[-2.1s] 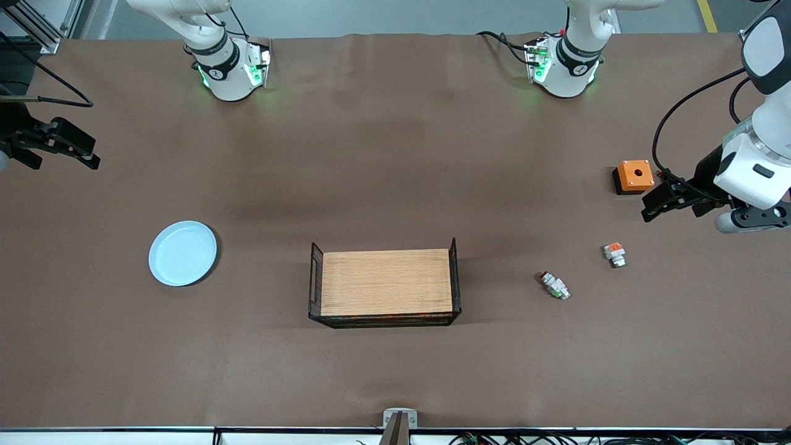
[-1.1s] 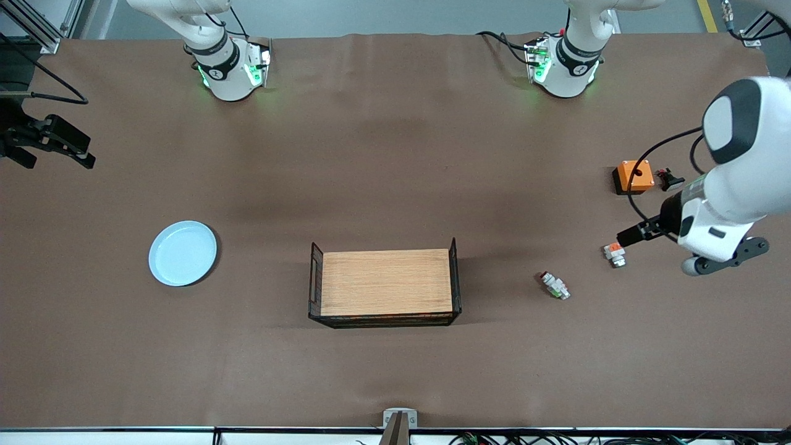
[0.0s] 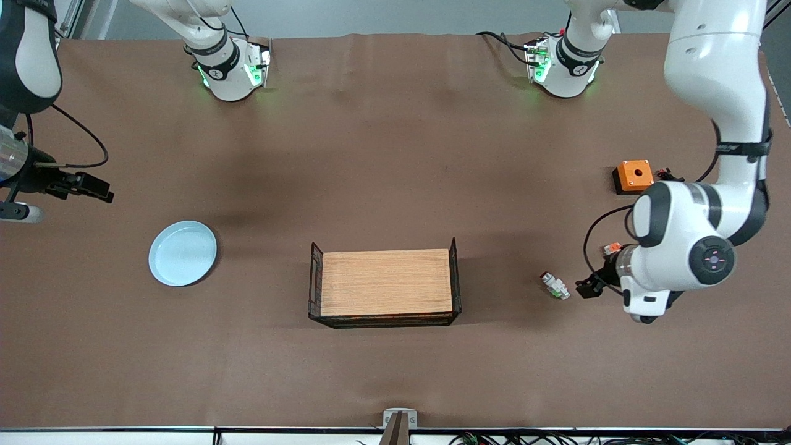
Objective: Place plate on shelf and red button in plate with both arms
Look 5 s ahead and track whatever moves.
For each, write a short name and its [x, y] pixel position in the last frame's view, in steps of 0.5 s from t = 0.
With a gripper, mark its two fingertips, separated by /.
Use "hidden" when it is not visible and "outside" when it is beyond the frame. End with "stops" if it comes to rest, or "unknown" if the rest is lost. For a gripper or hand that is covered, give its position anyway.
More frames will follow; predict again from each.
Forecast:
light blue plate: [183, 253] [183, 253] [183, 253] [183, 253] [183, 253] [183, 253] [183, 253] [184, 252] [183, 233] [211, 183] [253, 173]
robot's left gripper: [580, 285]/[605, 261] [560, 303]/[581, 277] [553, 312]/[572, 286] [547, 302]/[566, 277] [540, 294]/[560, 270] [544, 293]/[561, 272] [546, 290]/[558, 275] [546, 287]/[555, 276] [547, 286]/[554, 277] stops
robot's right gripper: [68, 194]/[110, 198] [83, 217]/[119, 221] [111, 237]/[142, 242] [130, 242]/[160, 247] [142, 245]/[164, 249] [151, 247]/[161, 249] [154, 249]/[156, 249] [154, 247]/[155, 247] [147, 229]/[148, 229] [156, 173]/[158, 173] [227, 129]/[229, 130]

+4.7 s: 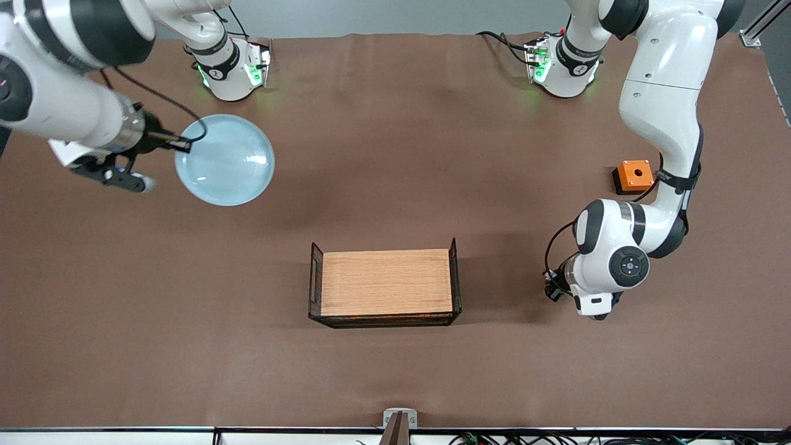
light blue plate: [225, 159] [278, 185] [330, 211] [367, 236] [378, 255] [379, 265] [381, 270] stops
red button with white-green body: [559, 283] [570, 274] [582, 266] [591, 257] [592, 251] [577, 251] [558, 251] [547, 246] [525, 238] [482, 240] [434, 255]
robot's left gripper: [548, 284]/[555, 274] [555, 281]/[562, 272] [569, 270]/[578, 260] [583, 256]/[592, 244] [581, 253]/[589, 240] [570, 252]/[577, 238] [549, 255]/[554, 241] [539, 251]/[544, 237] [514, 235]/[519, 220] [468, 245]/[473, 231] [413, 259]/[420, 247]
robot's right gripper: [185, 144]/[187, 145] [262, 131]/[263, 132] [328, 169]/[328, 171] [359, 198]/[360, 199] [371, 217]/[371, 217] [371, 229]/[371, 230] [373, 234]/[373, 235] [370, 227]/[374, 244] [351, 200]/[360, 237] [258, 143]/[282, 178] [142, 134]/[178, 153]

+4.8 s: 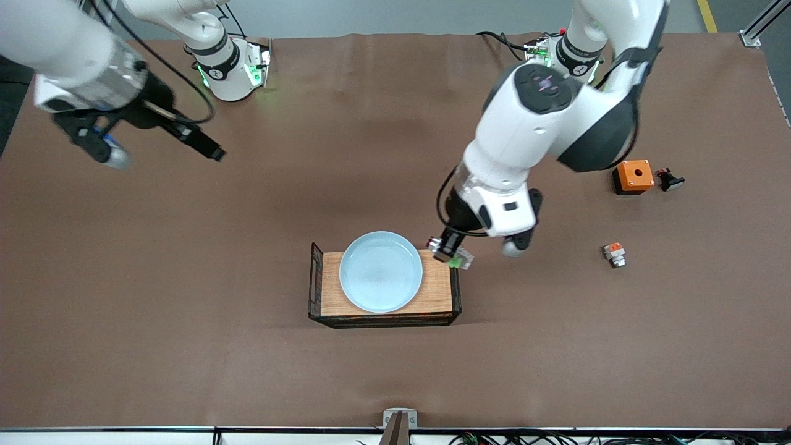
red button with white-green body: [450, 253] [409, 257] [398, 274] [395, 269] [392, 264] stops
robot's left gripper: [439, 258]/[444, 245] [393, 261]/[400, 250] [387, 278]/[394, 268] [374, 269]/[382, 259] [373, 270]/[383, 258] [369, 276]/[390, 251] [378, 284]/[398, 258] [384, 268]/[406, 239] [442, 246]/[468, 215] [540, 239]/[574, 209] [601, 211]/[645, 193]
robot's right gripper: [193, 130]/[225, 156] [83, 143]/[123, 153] [87, 144]/[129, 153] [87, 144]/[128, 153] [86, 144]/[128, 153] [83, 145]/[125, 154] [55, 155]/[106, 154] stops

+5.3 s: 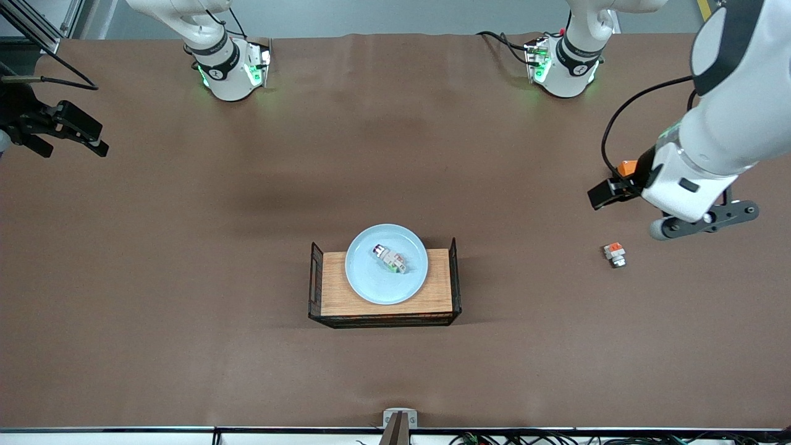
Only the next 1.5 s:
robot's left gripper: [595, 205]/[644, 194] [623, 213]/[675, 215] [628, 206]/[678, 208] [625, 185]/[673, 185]
robot's right gripper: [54, 153]/[105, 153] [54, 153]/[105, 152] [52, 155]/[104, 154] [42, 167]/[95, 166]

